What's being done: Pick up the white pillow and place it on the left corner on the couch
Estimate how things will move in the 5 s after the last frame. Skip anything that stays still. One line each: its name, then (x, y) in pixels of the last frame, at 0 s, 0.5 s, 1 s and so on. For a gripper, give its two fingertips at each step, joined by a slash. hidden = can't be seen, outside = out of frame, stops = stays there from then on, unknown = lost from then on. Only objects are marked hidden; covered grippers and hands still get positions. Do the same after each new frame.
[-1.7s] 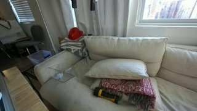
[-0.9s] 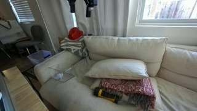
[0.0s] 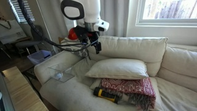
white pillow: (117, 69) (117, 69) (117, 69) (117, 69) (117, 69) (117, 69) (117, 69) (117, 68) (116, 65) (115, 66) (115, 71)
gripper: (98, 53)/(92, 46) (98, 54)/(93, 48) (98, 62)/(94, 54) (100, 71)/(97, 63) (106, 75)/(104, 66) (109, 77)/(108, 68) (111, 78)/(110, 70) (111, 74)/(111, 71) (109, 66)/(109, 64) (102, 55)/(102, 54) (101, 50)/(101, 47)

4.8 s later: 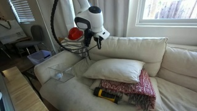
white pillow: (115, 71) (115, 71) (115, 71) (115, 71) (115, 71) (115, 71) (115, 69) (113, 66) (105, 61) (95, 57) (87, 56)
gripper: (100, 49)/(100, 48) (105, 59)/(104, 54) (105, 73)/(101, 65) (105, 79)/(102, 70) (106, 82)/(104, 73) (107, 80)/(106, 74) (108, 75)/(108, 74) (106, 67)/(106, 67) (98, 57)/(98, 57) (89, 52)/(89, 52) (84, 52)/(84, 52)

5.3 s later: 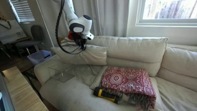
gripper: (81, 50)/(81, 50) (82, 49)/(82, 49) (88, 50)/(88, 50) (83, 51)/(83, 51) (80, 47)/(79, 46) (78, 44)/(74, 40) (79, 44)/(75, 39) (80, 44)/(76, 39) (83, 45)/(79, 41) (85, 44)/(81, 40) (88, 45)/(83, 40)

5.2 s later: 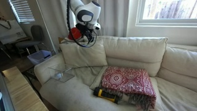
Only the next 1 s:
gripper: (89, 44)/(83, 39) (90, 37)/(83, 31) (90, 34)/(82, 26)

